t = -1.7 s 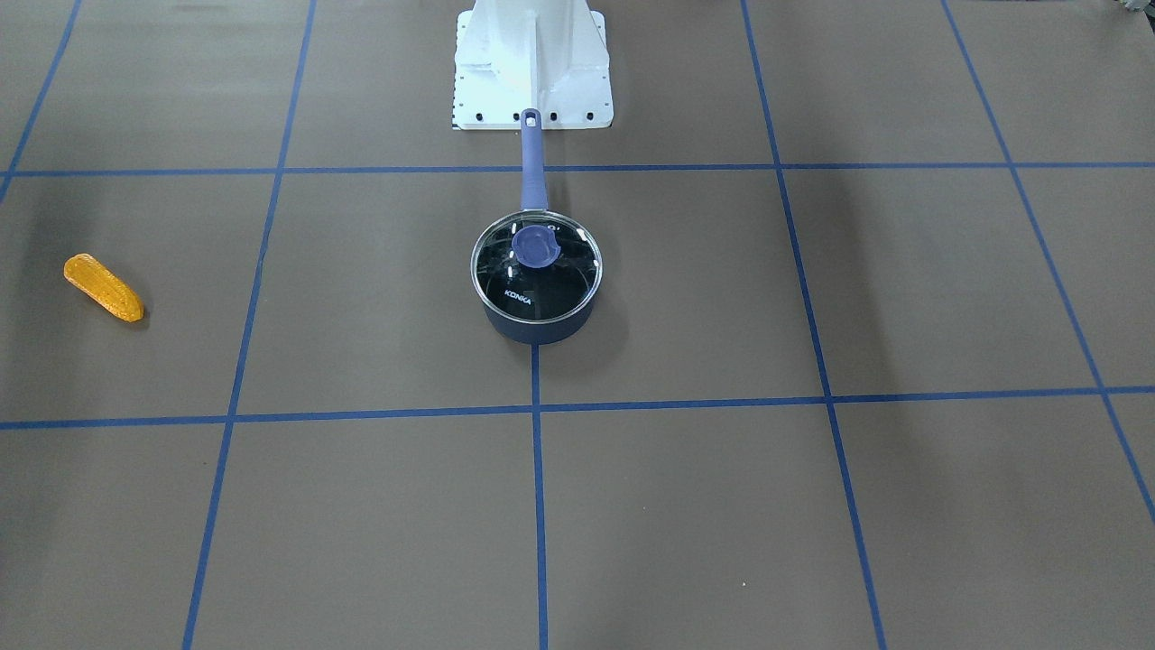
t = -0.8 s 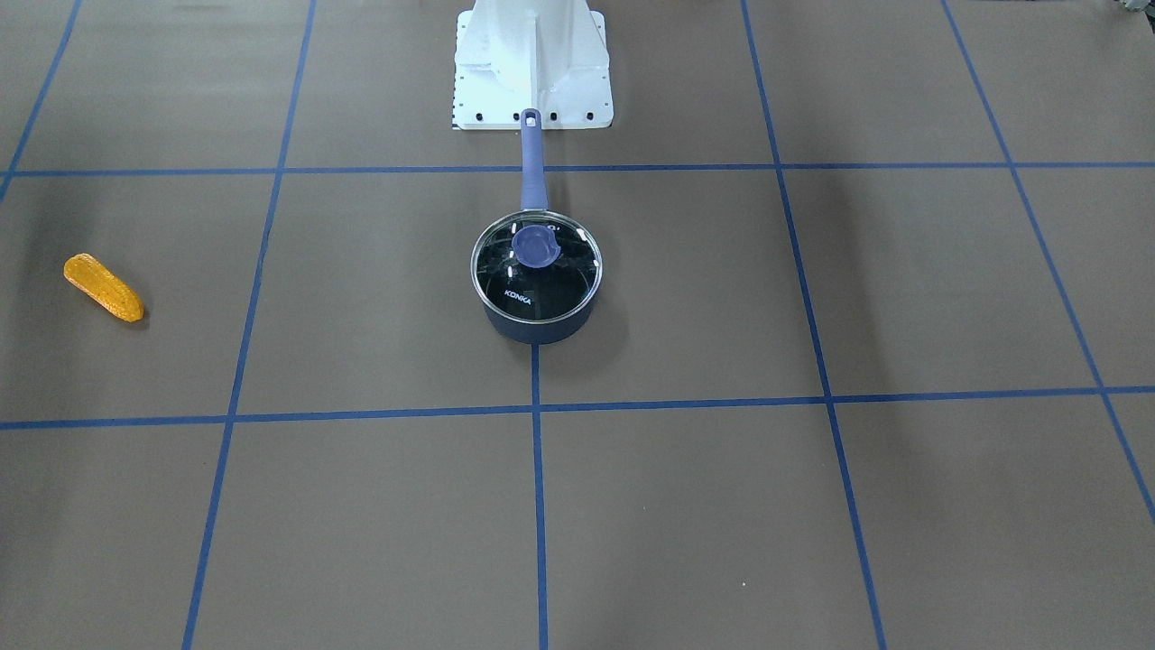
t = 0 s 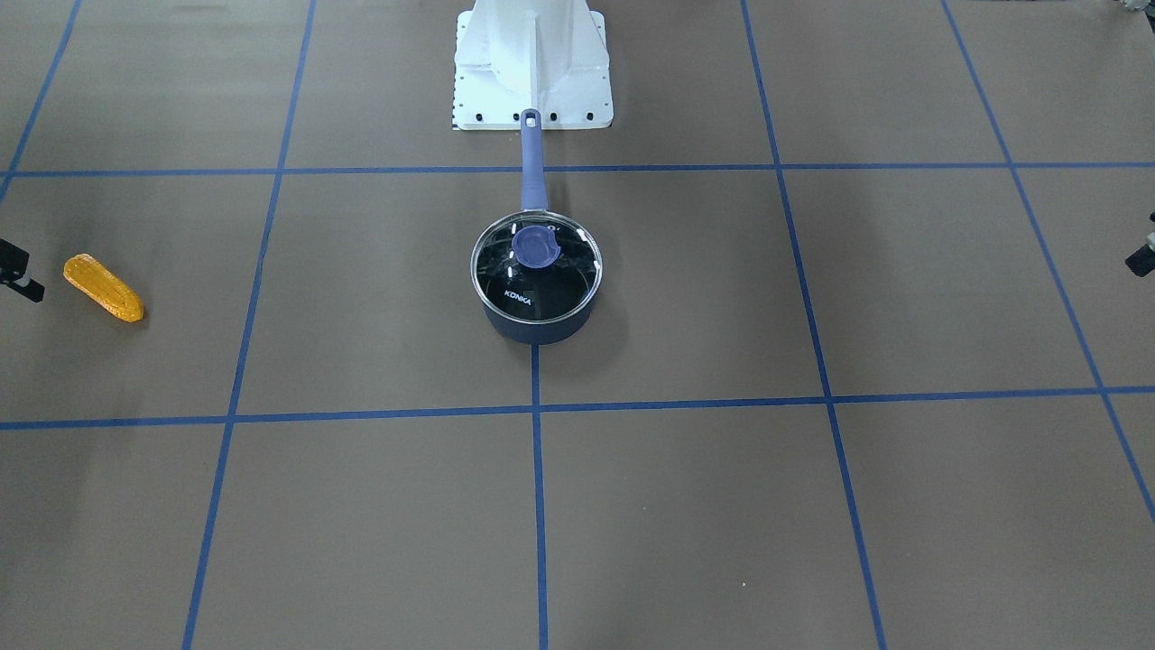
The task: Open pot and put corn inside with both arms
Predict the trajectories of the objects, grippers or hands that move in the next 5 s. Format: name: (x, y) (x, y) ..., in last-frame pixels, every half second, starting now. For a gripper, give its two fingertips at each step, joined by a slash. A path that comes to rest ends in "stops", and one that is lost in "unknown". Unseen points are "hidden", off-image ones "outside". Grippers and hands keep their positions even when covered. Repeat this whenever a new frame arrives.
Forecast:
yellow corn cob: (105, 289) (105, 289) (105, 289) (105, 289) (105, 289) (105, 289) (104, 290) (102, 293) (104, 294) (91, 301) (76, 308)
robot's left gripper: outside/(1132, 271) (1091, 305)/(1025, 289) (950, 248)/(868, 239) (800, 227)/(721, 225) (733, 228)/(657, 226) (700, 246)/(622, 247) (681, 254)/(602, 256) (677, 257)/(598, 259) (664, 270)/(587, 272) (653, 267)/(576, 270) (618, 254)/(545, 257)
robot's right gripper: (40, 299)/outside (124, 266)/(59, 294) (152, 265)/(91, 297) (143, 276)/(79, 311) (121, 281)/(56, 319) (133, 285)/(70, 323) (129, 282)/(67, 320) (119, 279)/(65, 312) (121, 287)/(91, 306) (126, 285)/(99, 302) (99, 298)/(69, 316)

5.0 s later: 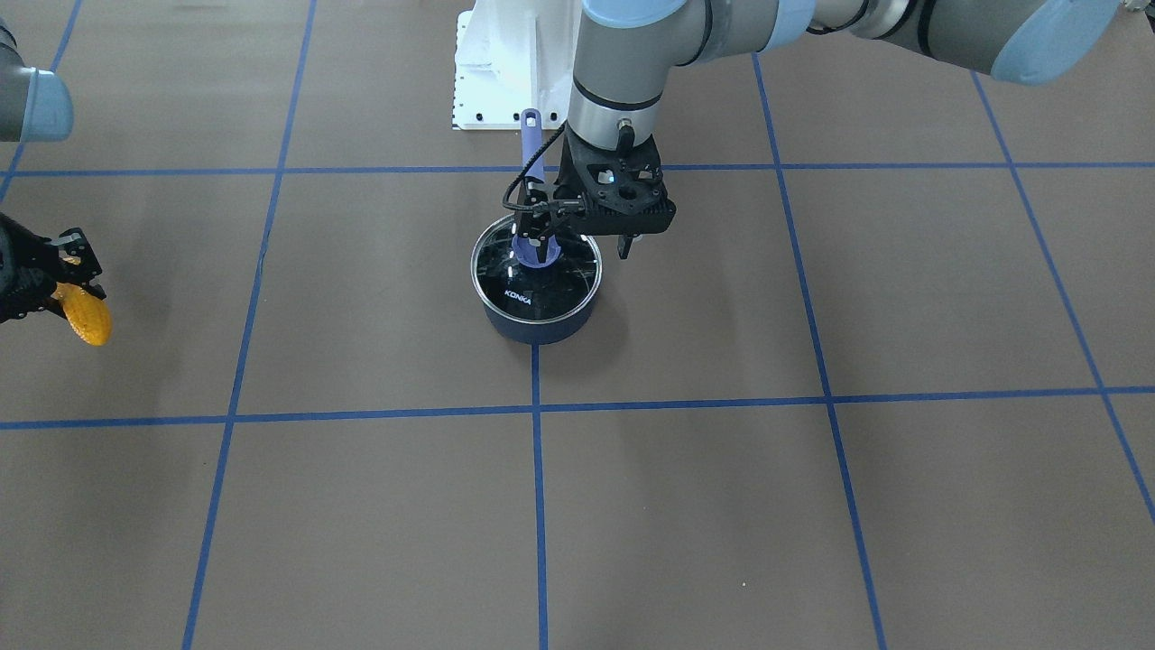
yellow corn cob: (78, 307) (56, 317) (34, 327) (30, 330) (29, 330) (29, 330) (29, 330) (29, 330) (29, 330) (32, 330) (70, 332)
glass lid with blue knob: (536, 264) (536, 264) (536, 264) (536, 264) (536, 264) (536, 264) (536, 264) (537, 264) (537, 262) (533, 257) (592, 255)
robot's left gripper: (620, 255)/(547, 258) (594, 251)/(524, 254) (584, 256)/(515, 260) (575, 260)/(507, 264) (572, 256)/(505, 260) (570, 256)/(506, 259) (567, 258)/(512, 261) (565, 260)/(518, 262) (563, 259)/(519, 261) (558, 253)/(514, 254) (575, 245)/(530, 243)
robot's right gripper: (102, 296)/(72, 313) (74, 313)/(41, 330) (56, 314)/(22, 330) (52, 313)/(18, 330) (53, 314)/(19, 331) (53, 315)/(19, 331) (52, 315)/(18, 331) (53, 315)/(19, 331) (53, 315)/(19, 331) (54, 315)/(20, 332) (65, 323)/(30, 339)

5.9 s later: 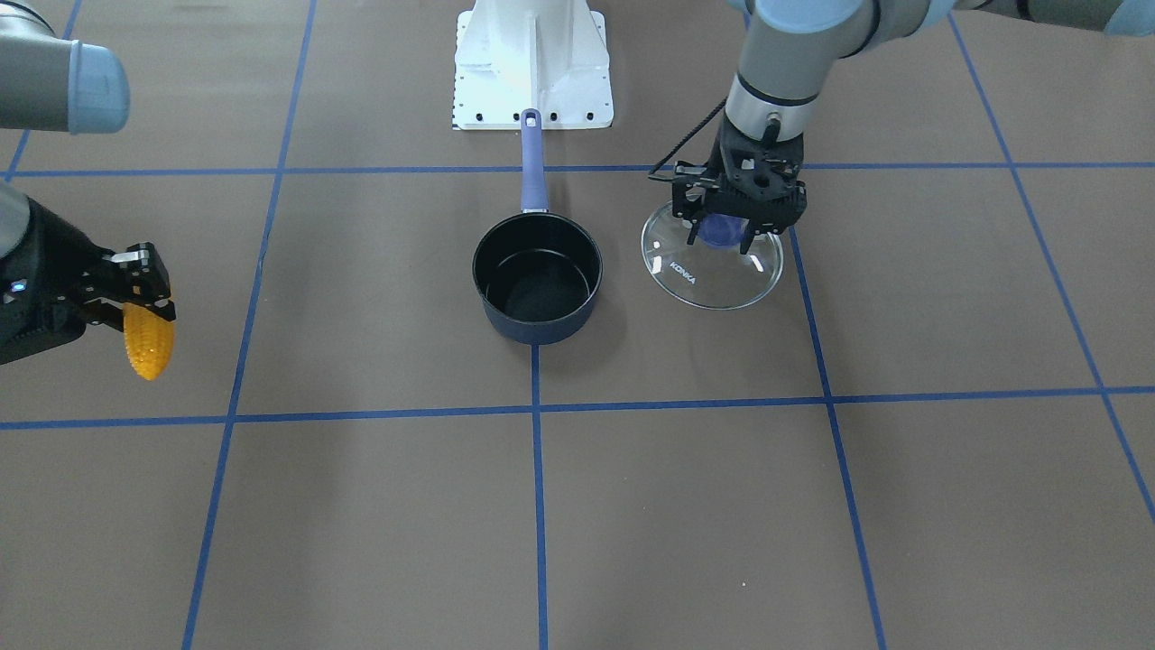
yellow corn cob: (146, 336) (261, 300) (375, 264) (455, 238) (483, 240) (495, 249) (504, 262) (508, 270) (516, 273) (548, 282) (551, 283)
glass lid with blue knob: (713, 251) (808, 273) (903, 294) (950, 297) (956, 292) (958, 290) (958, 290) (958, 293) (959, 296) stops
robot's left gripper: (742, 250)/(696, 241) (872, 277)/(828, 264) (959, 311)/(918, 295) (981, 305)/(943, 288) (990, 295)/(952, 279) (991, 295)/(954, 279) (991, 296)/(953, 280) (990, 300)/(953, 285) stops
robot's right gripper: (172, 315)/(135, 328) (298, 278)/(263, 286) (411, 253)/(378, 257) (474, 234)/(442, 236) (510, 238)/(479, 239) (519, 249)/(488, 251) (523, 262)/(493, 264) (526, 267)/(496, 269) (530, 268)/(497, 271) (548, 264)/(480, 269) (548, 263)/(480, 269)

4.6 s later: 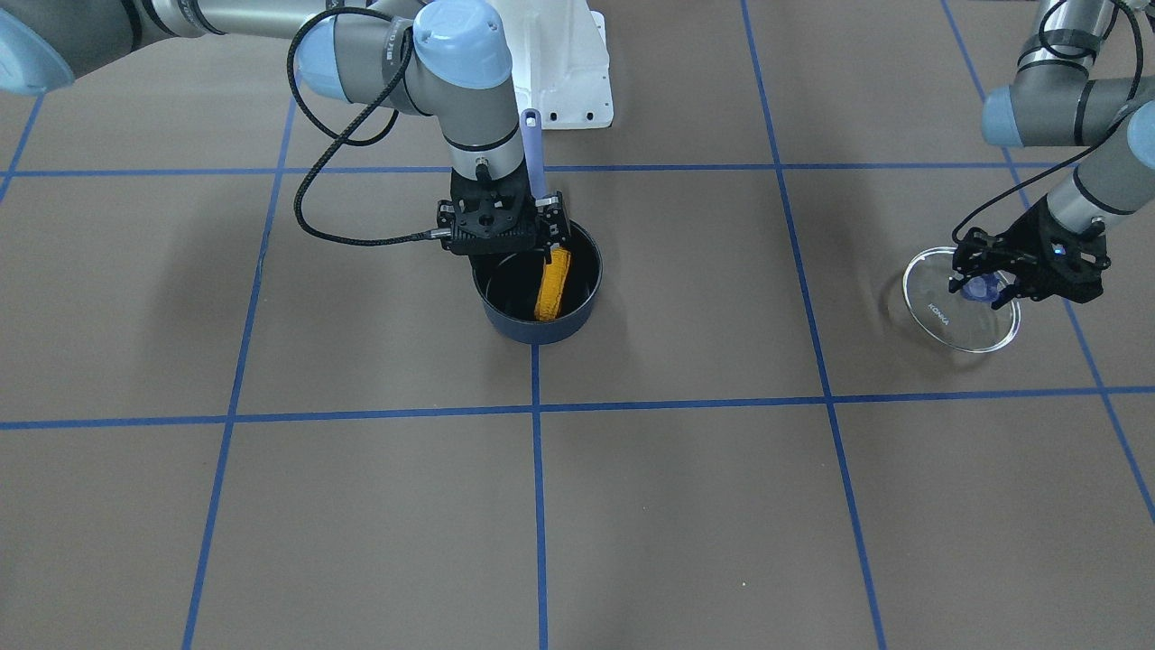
robot's left gripper: (993, 305)/(954, 290) (994, 308)/(955, 293) (997, 312)/(958, 297) (997, 315)/(958, 301) (998, 317)/(958, 302) (1000, 319)/(956, 303) (998, 322)/(947, 301) (1072, 328)/(1014, 302) outside/(1139, 308) outside outside
robot's right gripper: (548, 264)/(480, 269) (548, 263)/(480, 269) (548, 263)/(480, 269) (548, 263)/(481, 269) (549, 263)/(481, 269) (548, 263)/(480, 270) (510, 291)/(438, 299) (361, 354)/(283, 368) (146, 403)/(56, 422) outside outside

